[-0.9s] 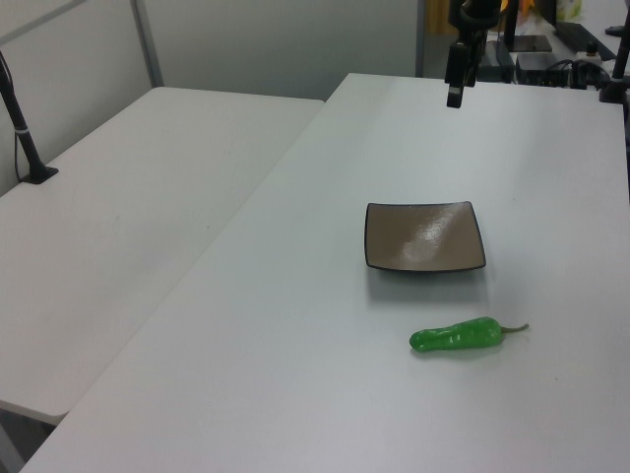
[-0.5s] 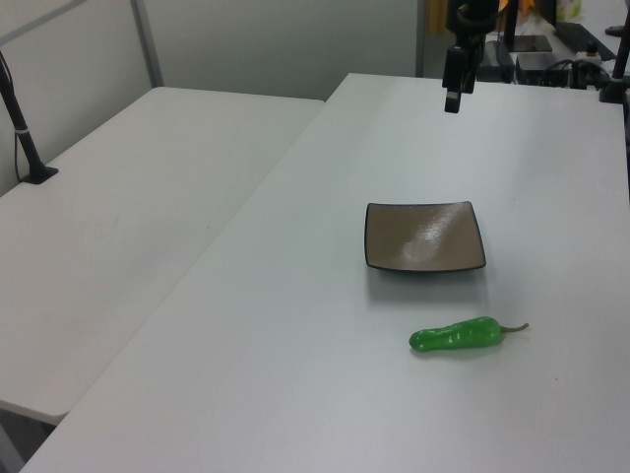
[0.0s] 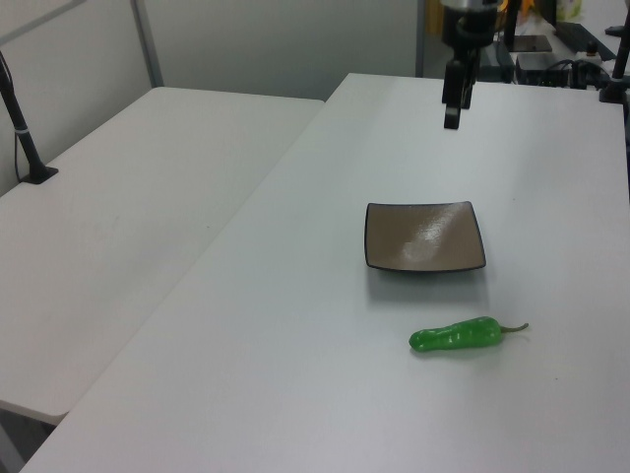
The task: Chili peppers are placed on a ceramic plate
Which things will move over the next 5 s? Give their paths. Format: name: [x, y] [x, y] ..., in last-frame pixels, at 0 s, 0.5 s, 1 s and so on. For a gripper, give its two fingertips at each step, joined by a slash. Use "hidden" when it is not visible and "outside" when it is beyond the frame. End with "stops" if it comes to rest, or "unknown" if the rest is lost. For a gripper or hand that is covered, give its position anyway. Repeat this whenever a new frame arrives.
green chili pepper: [462, 336] [462, 336] [462, 336] [462, 336] [462, 336] [461, 335] [460, 333] [446, 314] [436, 261] [430, 203] [426, 190]
gripper: [462, 109]/[451, 128] [468, 181]/[470, 208] [465, 248]/[467, 280] [457, 287]/[460, 321] [455, 310]/[462, 347] [457, 318]/[464, 353] [459, 333]/[462, 349] [450, 325]/[453, 340] [437, 269]/[439, 284] [432, 199]/[430, 211] [431, 184]/[427, 196]

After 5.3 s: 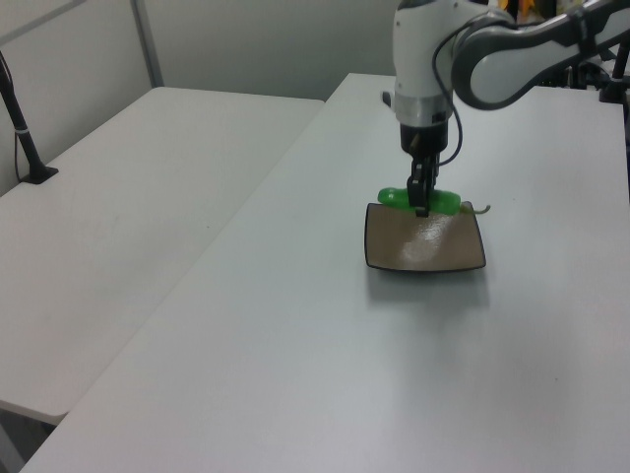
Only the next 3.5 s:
green chili pepper: [424, 201] [413, 230] [408, 243] stops
gripper: [427, 205]/[423, 216] [416, 233]/[411, 243] [411, 247]/[405, 257] [414, 243]/[404, 260] [411, 224]/[395, 247] [434, 143]/[411, 162] [474, 83]/[452, 99] [465, 76]/[453, 94]

